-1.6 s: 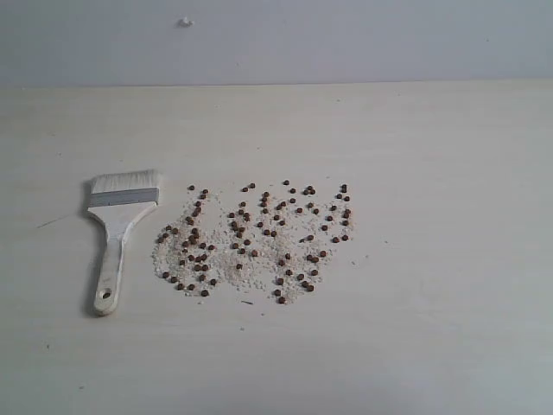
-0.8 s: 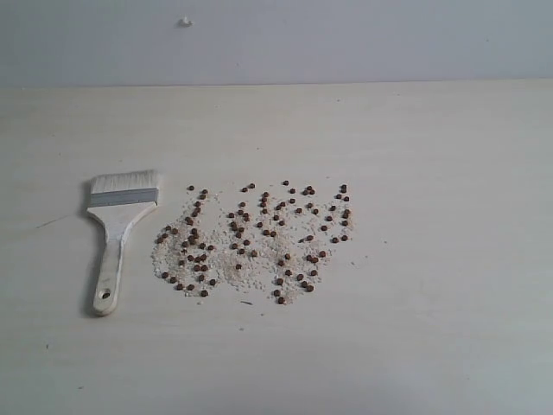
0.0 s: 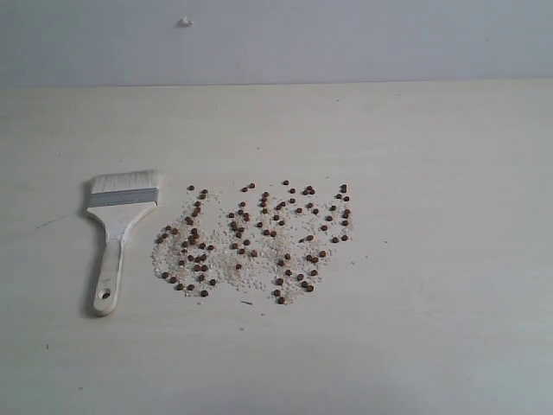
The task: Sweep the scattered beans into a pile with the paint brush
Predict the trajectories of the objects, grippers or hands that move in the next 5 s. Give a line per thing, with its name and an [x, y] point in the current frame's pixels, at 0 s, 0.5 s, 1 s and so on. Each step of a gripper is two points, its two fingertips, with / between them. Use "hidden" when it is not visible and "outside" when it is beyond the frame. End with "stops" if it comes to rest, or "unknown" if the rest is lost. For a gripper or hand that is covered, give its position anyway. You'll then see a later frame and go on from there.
white paint brush: [118, 228] [118, 228] [118, 228] [117, 229] [120, 234] [121, 224] [115, 187] [114, 156] [130, 149] [146, 141] [156, 136]
robot's left gripper: outside [87, 247]/[87, 247] [97, 243]/[136, 242] [93, 261]/[132, 261] [106, 269]/[132, 269] [84, 243]/[110, 249] [83, 181]/[109, 188] [83, 137]/[109, 146] [90, 107]/[115, 116] [103, 107]/[128, 115] [132, 102]/[155, 107]
robot's right gripper: outside outside outside outside outside outside outside outside outside [470, 84]/[473, 82] [260, 148]/[280, 108]

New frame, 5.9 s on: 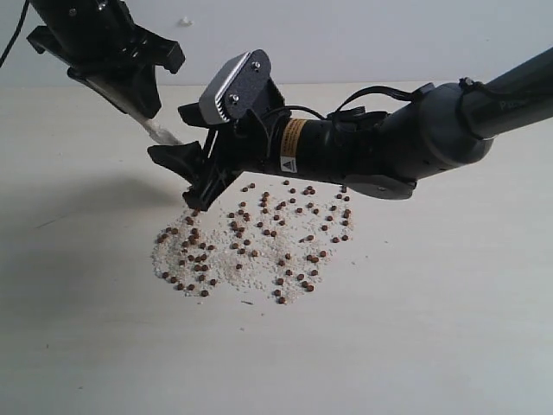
white paint brush: [157, 135] [158, 135] [159, 134] [159, 135] [157, 135] [156, 136] [153, 131] [146, 136] [137, 147] [196, 130] [272, 108]
robot's left gripper: [130, 106]/[154, 110] [127, 105]/[152, 110] [127, 105]/[152, 110] [127, 105]/[152, 110] [127, 105]/[151, 110] [121, 105]/[146, 110] [120, 105]/[145, 110] [120, 103]/[145, 108] [118, 98]/[140, 103] outside outside
robot's right gripper: [152, 154]/[181, 115] [132, 147]/[163, 108] [133, 146]/[163, 110] [134, 144]/[163, 110] [136, 146]/[162, 116] [142, 137]/[152, 125] [137, 135]/[148, 122] [129, 127]/[144, 112] [124, 128]/[136, 116] [150, 107]/[156, 100] [300, 3]/outside

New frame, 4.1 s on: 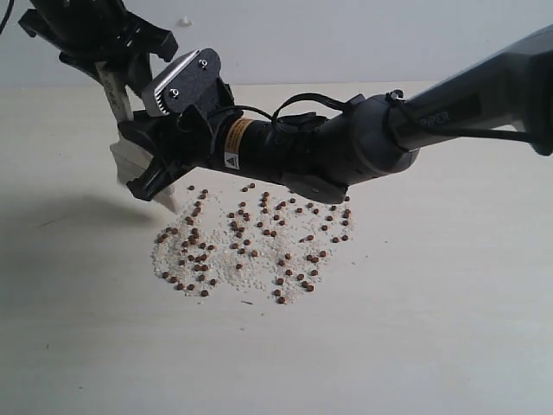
white paint brush: [136, 149] [211, 126] [287, 103] [350, 76] [369, 44] [400, 56] [420, 96] [400, 143] [342, 157] [280, 171] [237, 173]
robot's left gripper: [121, 90]/[148, 95] outside outside outside outside outside outside stops
robot's right gripper: [124, 127]/[132, 119] [176, 90]/[182, 83] [305, 14]/[312, 7] [324, 45]/[331, 39] outside outside [414, 60]/[423, 56] [383, 121]/[390, 116] [349, 129]/[357, 125] [265, 157]/[272, 152] [250, 96]/[257, 89]

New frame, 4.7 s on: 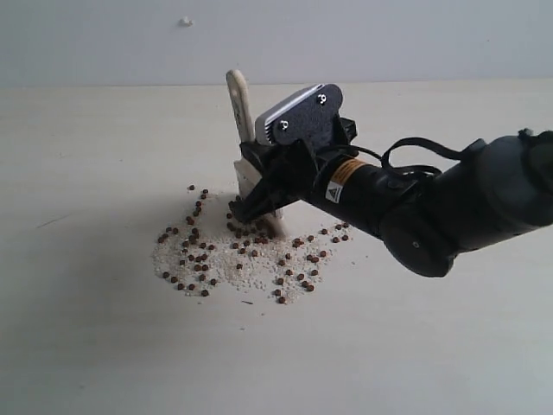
white paint brush: [254, 169] [226, 176] [199, 182] [171, 188] [210, 163] [202, 177] [189, 130] [161, 126] [122, 161] [116, 187] [159, 196]
robot's right gripper: [245, 149]/[252, 144] [247, 82]/[253, 74] [170, 168]/[171, 159] [157, 183]/[157, 174] [194, 145]/[196, 137] [184, 167]/[186, 159] [177, 138]/[180, 131] [123, 74]/[133, 71] [109, 141]/[121, 139] [100, 174]/[111, 173] [150, 174]/[160, 174]

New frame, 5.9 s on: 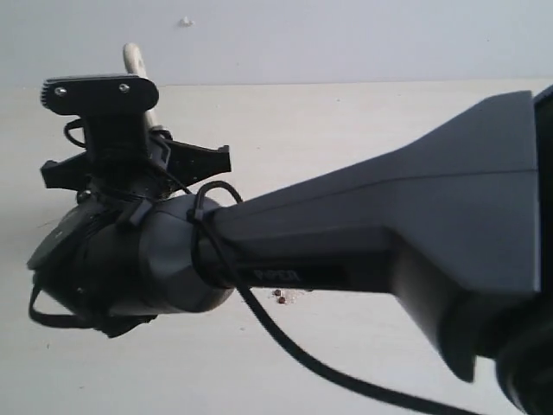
white paint brush: [160, 160] [221, 173] [185, 219] [163, 252] [188, 229] [280, 160] [313, 142] [274, 176] [254, 184] [303, 184] [304, 204]
brown beans and white grains: [259, 257] [262, 257] hidden hidden hidden [273, 254] hidden hidden hidden [270, 254] [264, 255]
robot's right gripper: [148, 134]/[158, 133] [215, 147]/[224, 148] [125, 167]/[136, 164] [132, 226]/[142, 221] [182, 192]/[192, 186] [213, 93]/[225, 87] [315, 164]/[323, 158] [275, 183]/[283, 178] [230, 160]/[239, 156] [283, 152]/[291, 146] [290, 189]/[298, 185]

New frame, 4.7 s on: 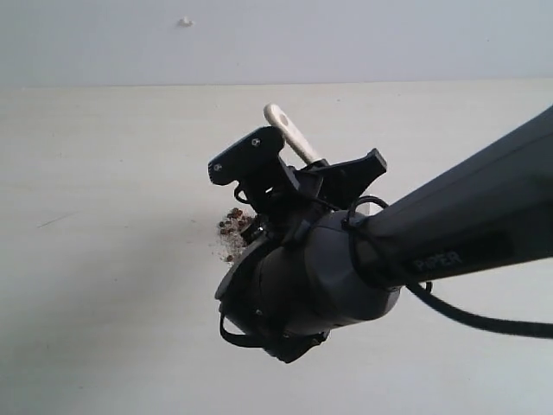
white paint brush: [333, 192] [285, 212] [281, 224] [276, 237] [267, 241] [246, 214] [252, 196] [257, 177] [238, 218] [219, 260] [200, 301]
brown beans and white grains: [270, 254] [261, 256] hidden hidden hidden hidden hidden [240, 261] stops
robot's right gripper: [313, 172]/[321, 167] [271, 193]/[280, 189] [240, 171]/[250, 168] [288, 179]/[298, 175] [256, 216]/[266, 212] [239, 194]/[250, 192] [232, 117]/[243, 111] [250, 157]/[257, 151] [218, 153]/[226, 148] [200, 68]/[207, 59] [187, 278]/[185, 269]

